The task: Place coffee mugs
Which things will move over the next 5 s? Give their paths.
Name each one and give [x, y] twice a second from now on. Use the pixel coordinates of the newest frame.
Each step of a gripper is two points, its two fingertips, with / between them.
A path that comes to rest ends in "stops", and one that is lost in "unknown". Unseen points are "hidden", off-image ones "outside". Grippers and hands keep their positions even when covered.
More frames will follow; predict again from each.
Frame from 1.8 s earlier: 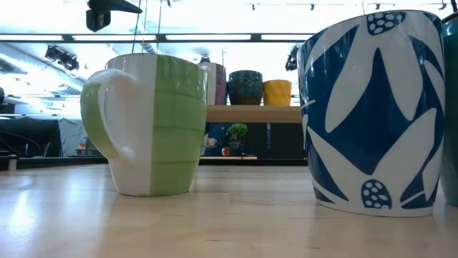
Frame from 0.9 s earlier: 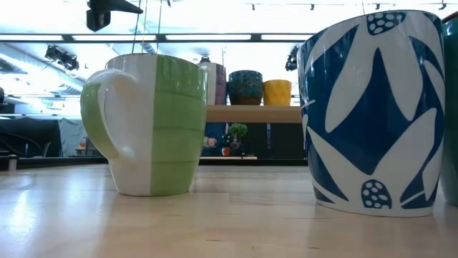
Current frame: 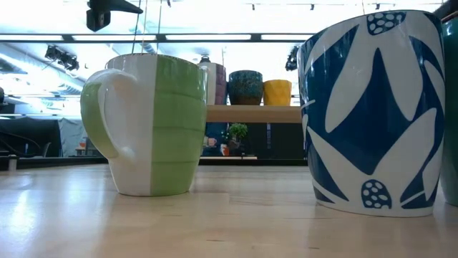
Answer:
teal green mug: [454, 110] [454, 110] [453, 112] [444, 111] [418, 99] [380, 80] [342, 61] [328, 69] [322, 77] [314, 86] [313, 89]
robot's left gripper: [144, 13]/outside [144, 13]/outside [144, 13]/outside [144, 13]/outside [144, 13]/outside [144, 14]/[146, 2] [147, 13]/[150, 1] [151, 6]/outside [151, 9]/outside stops
robot's right gripper: outside outside outside outside [438, 99]/[431, 101] [381, 69]/[377, 71] [340, 55]/[338, 56] [334, 68]/[332, 69] [326, 77]/[324, 78] [319, 87]/[317, 88] [321, 90]/[319, 90]

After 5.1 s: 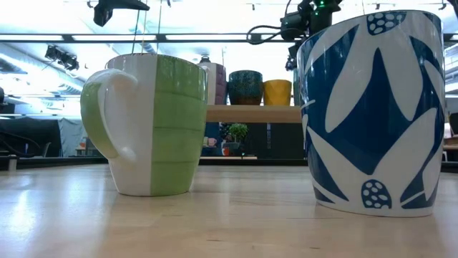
robot's left gripper: [151, 9]/outside [151, 9]/outside [151, 8]/outside [151, 8]/outside [151, 5]/outside [151, 4]/outside outside outside outside outside outside
robot's right gripper: [320, 91]/[318, 91] [320, 92]/[318, 92] [319, 95]/[317, 95] [319, 96]/[315, 96] [318, 93]/[313, 93] [319, 82]/[314, 81] [316, 68]/[312, 66] [310, 58]/[307, 57] [298, 45]/[297, 45] outside/[264, 5] outside

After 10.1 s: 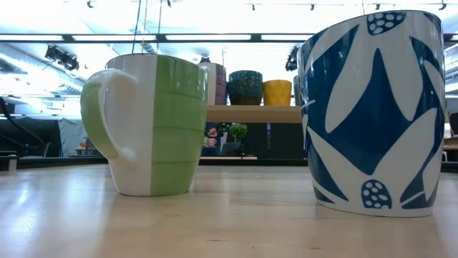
robot's left gripper: outside outside outside [66, 81]/[56, 83] [35, 18]/[14, 6] outside outside outside outside outside outside

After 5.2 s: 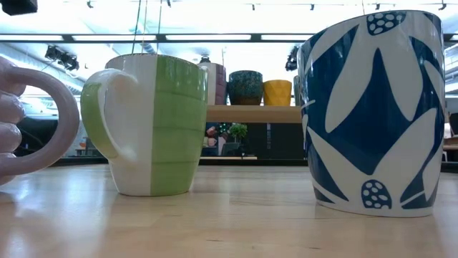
pink bubble mug: [12, 121] [22, 121] [72, 116] [143, 108] [148, 105] [129, 114] [116, 136] [113, 137] stops
robot's left gripper: outside outside [27, 95]/[18, 93] [133, 84]/[131, 82] [134, 84]/[130, 82] [94, 101]/[86, 101] [84, 120]/[76, 120] [92, 118]/[73, 119] [95, 83]/[73, 74] [84, 89]/[93, 83] [86, 104]/[104, 100]

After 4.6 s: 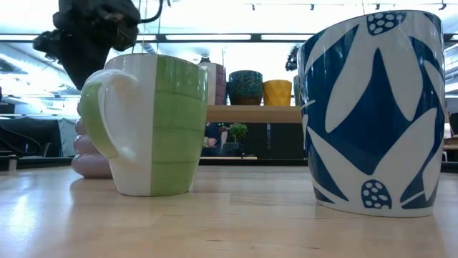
pink bubble mug: [112, 138] [112, 138] [113, 138] [109, 135] [104, 131] [95, 127] [87, 131] [93, 136] stops
robot's left gripper: [82, 91]/[94, 86] [82, 107]/[100, 104] [78, 127]/[96, 125] [87, 132]/[93, 131] [102, 132]/[103, 131] [114, 126]/[111, 126] [118, 126]/[113, 126] [126, 119]/[116, 118] [137, 74]/[137, 68] [127, 47]/[141, 33] [102, 53]/[118, 43]

